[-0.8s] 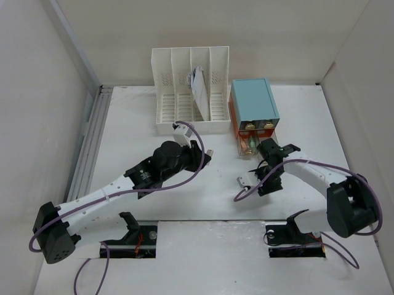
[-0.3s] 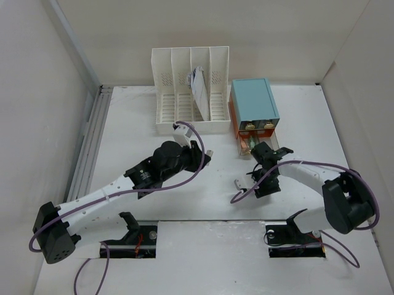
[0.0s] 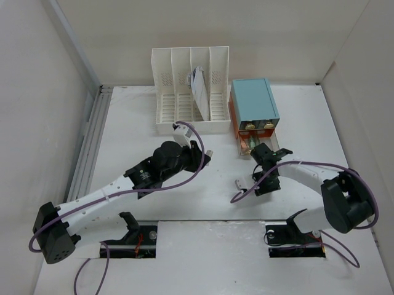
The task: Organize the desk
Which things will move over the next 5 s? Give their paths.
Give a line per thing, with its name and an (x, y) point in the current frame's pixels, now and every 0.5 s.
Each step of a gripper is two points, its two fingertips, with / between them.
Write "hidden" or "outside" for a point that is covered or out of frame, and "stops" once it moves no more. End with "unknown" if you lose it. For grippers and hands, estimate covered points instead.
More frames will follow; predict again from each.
small white eraser: (209, 157) (212, 158) (227, 158) hidden hidden hidden hidden hidden hidden hidden hidden
robot's left gripper: (206, 157)/(209, 157) (207, 157)/(209, 158) (225, 157)/(227, 158) (247, 147)/(249, 148) (257, 146)/(259, 147) (270, 144)/(273, 145) (267, 143)/(272, 145) (265, 143)/(268, 144) (253, 134)/(254, 134) (246, 168)/(246, 169) (246, 154)/(247, 154)
robot's right gripper: (270, 191)/(266, 184) (263, 183)/(261, 176) (260, 148)/(263, 142) (266, 149)/(272, 142) (278, 138)/(280, 137) (298, 124)/(298, 124) (303, 121)/(303, 121) (300, 121)/(300, 121) (285, 137)/(285, 137) (272, 162)/(272, 162) (272, 164)/(272, 164)

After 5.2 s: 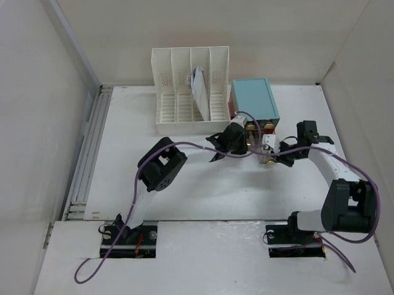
clear drawer with gold handle: (268, 150) (268, 150) (268, 150) (268, 146) (266, 137) hidden (264, 129) hidden hidden hidden hidden
robot's left gripper: (246, 148)/(247, 148) (245, 141)/(248, 141) (248, 144)/(251, 143) (233, 145)/(244, 142) (226, 141)/(239, 141) (158, 132)/(178, 134) (147, 144)/(169, 146) (143, 146)/(166, 148) (145, 147)/(167, 149) (144, 149)/(167, 151) (152, 144)/(175, 149)
robot's right gripper: (273, 161)/(273, 161) (273, 161)/(273, 161) (276, 160)/(276, 160) (277, 154)/(277, 154) (270, 147)/(270, 147) (267, 140)/(267, 140) (260, 132)/(260, 132) (261, 131)/(261, 131) (255, 128)/(255, 128) (256, 128)/(256, 128) (246, 135)/(251, 114)

